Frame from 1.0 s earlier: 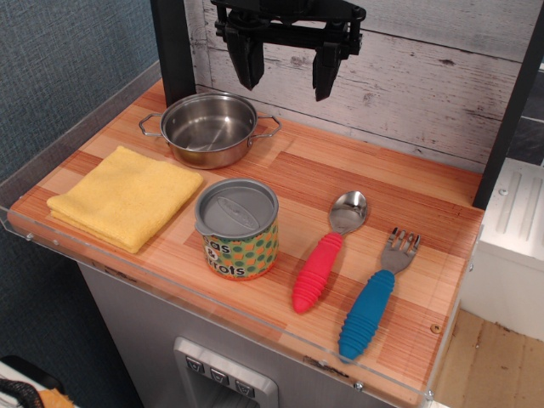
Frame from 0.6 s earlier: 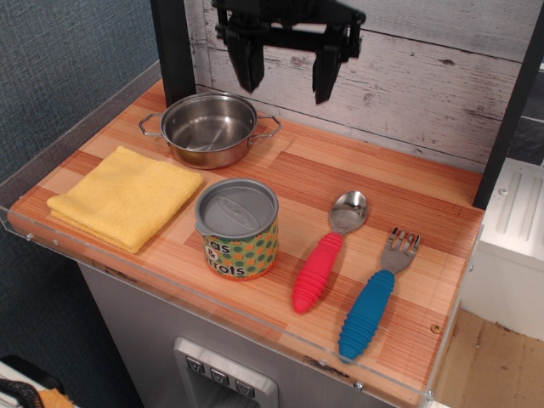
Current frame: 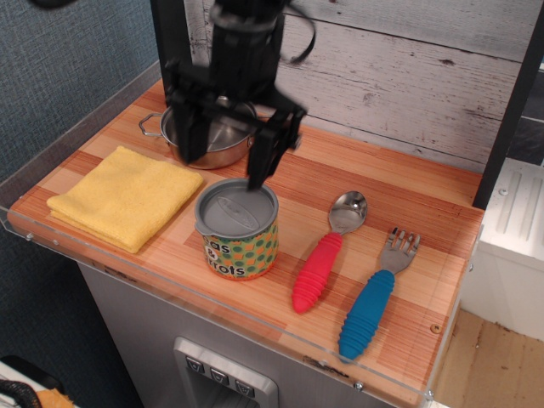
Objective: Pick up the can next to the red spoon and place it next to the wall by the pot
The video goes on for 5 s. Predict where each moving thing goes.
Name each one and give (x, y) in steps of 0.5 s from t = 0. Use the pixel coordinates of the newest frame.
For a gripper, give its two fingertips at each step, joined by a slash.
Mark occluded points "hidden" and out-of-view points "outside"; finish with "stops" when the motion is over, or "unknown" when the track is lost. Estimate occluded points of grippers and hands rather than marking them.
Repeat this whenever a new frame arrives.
peas and carrots can: (238, 229) (238, 229) (238, 229) (244, 218) (254, 200) (275, 177) (300, 163) (319, 158) (334, 152) (349, 148) (352, 146)
black robot gripper: (190, 161)/(254, 189) (161, 213)/(216, 255) (152, 225)/(200, 266) (173, 214)/(215, 255) (193, 194)/(233, 232) (217, 169)/(256, 205) (246, 149)/(282, 186) (265, 146)/(302, 183) (280, 142)/(318, 177) (291, 136)/(331, 171) (269, 120)/(317, 157)

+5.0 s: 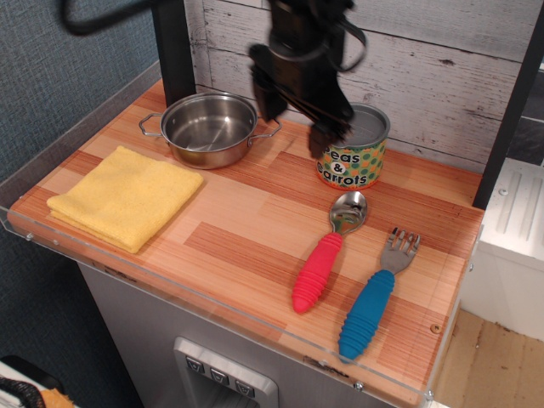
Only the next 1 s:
black robot gripper: (269, 120)/(317, 157) (196, 106)/(256, 127) (155, 89)/(214, 101)

